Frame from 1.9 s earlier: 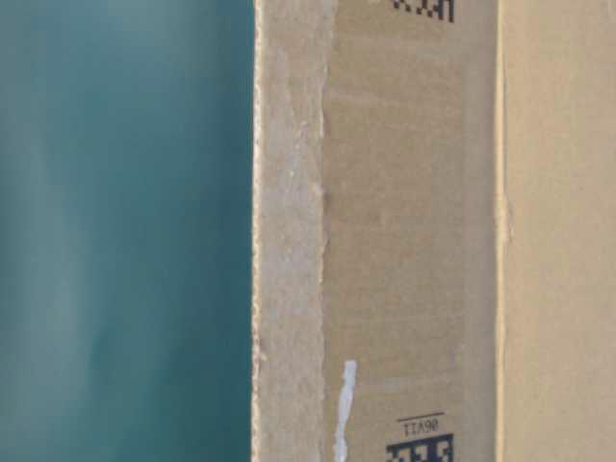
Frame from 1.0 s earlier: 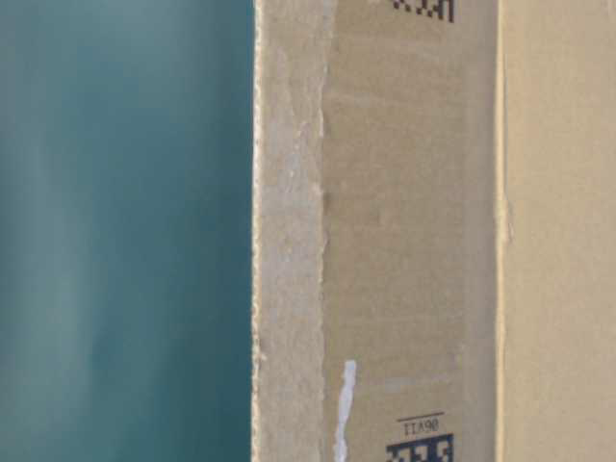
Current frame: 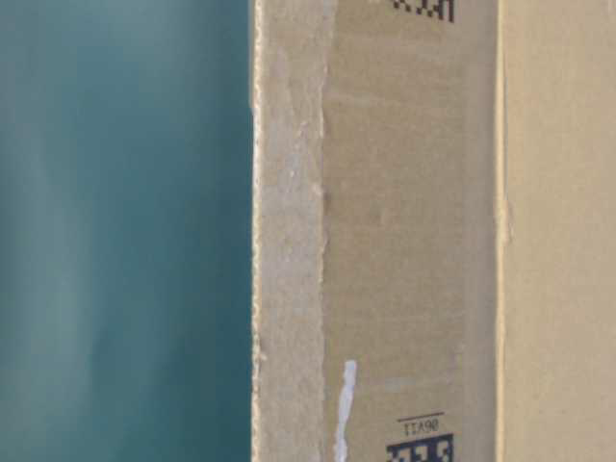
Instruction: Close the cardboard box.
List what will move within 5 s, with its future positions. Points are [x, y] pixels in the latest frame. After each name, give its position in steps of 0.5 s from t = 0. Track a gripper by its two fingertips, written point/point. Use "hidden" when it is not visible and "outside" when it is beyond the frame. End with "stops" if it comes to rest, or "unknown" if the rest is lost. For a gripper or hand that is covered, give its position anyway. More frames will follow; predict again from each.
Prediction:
cardboard box: [452, 231] [452, 231] [452, 231] [452, 231] [452, 231] [452, 231] [452, 231] [452, 231] [452, 231] [451, 231] [473, 232]
left gripper: outside outside outside [364, 318]/[368, 321] [333, 197]/[337, 200] [359, 179]/[363, 182] [380, 169]/[386, 172] stops
right gripper: outside outside outside outside outside outside outside [281, 65]/[291, 60] outside [237, 38]/[248, 33] [322, 58]/[333, 53]

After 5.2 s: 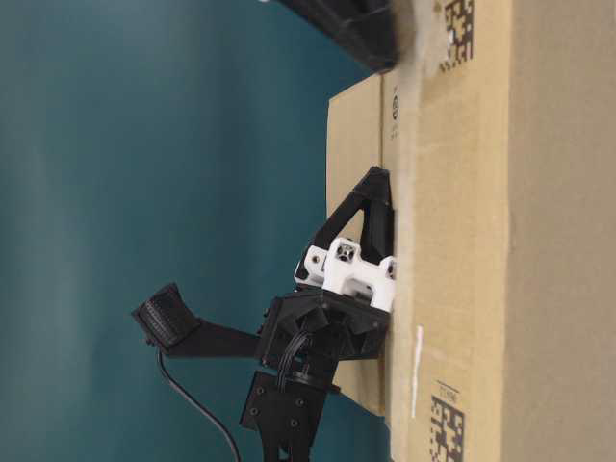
cardboard box: [489, 233] [489, 233] [479, 233] [477, 233] [479, 233] [477, 233] [470, 233] [476, 233] [492, 233] [504, 233] [504, 233]
left gripper: [380, 168]/[387, 172] [381, 168]/[388, 172] [287, 168]/[293, 172] [261, 197]/[267, 201] [295, 225]/[297, 231] [302, 232]/[302, 240] [278, 229]/[278, 237] [310, 239]/[310, 248] [367, 256]/[369, 265] [400, 270]/[405, 278] [400, 273]/[405, 281]
right gripper: [381, 72]/[393, 66] [429, 70]/[442, 64] [429, 70]/[442, 64] [429, 70]/[442, 64] [429, 70]/[442, 64] [429, 71]/[441, 64] [428, 72]/[440, 65] [427, 71]/[439, 64] [426, 69]/[439, 63] [425, 69]/[438, 64] [388, 94]/[400, 89]

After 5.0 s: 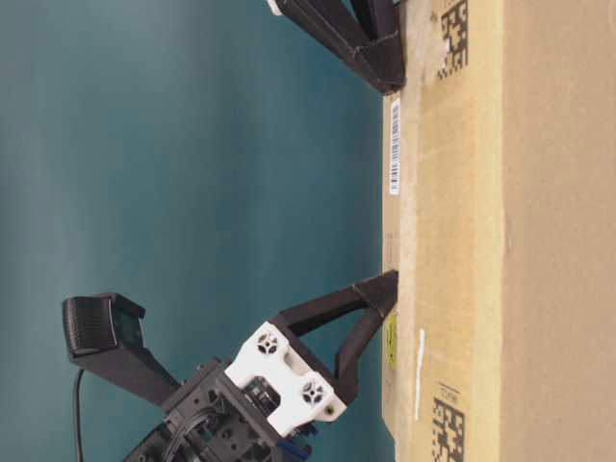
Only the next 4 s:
left gripper: [400, 273]/[405, 281] [401, 287]/[407, 295] [374, 342]/[381, 349] [402, 357]/[410, 363] [403, 353]/[411, 358] [405, 358]/[413, 364] [406, 364]/[415, 369] stops
right gripper: [388, 94]/[400, 89] [407, 94]/[419, 89] [404, 95]/[417, 90] stops

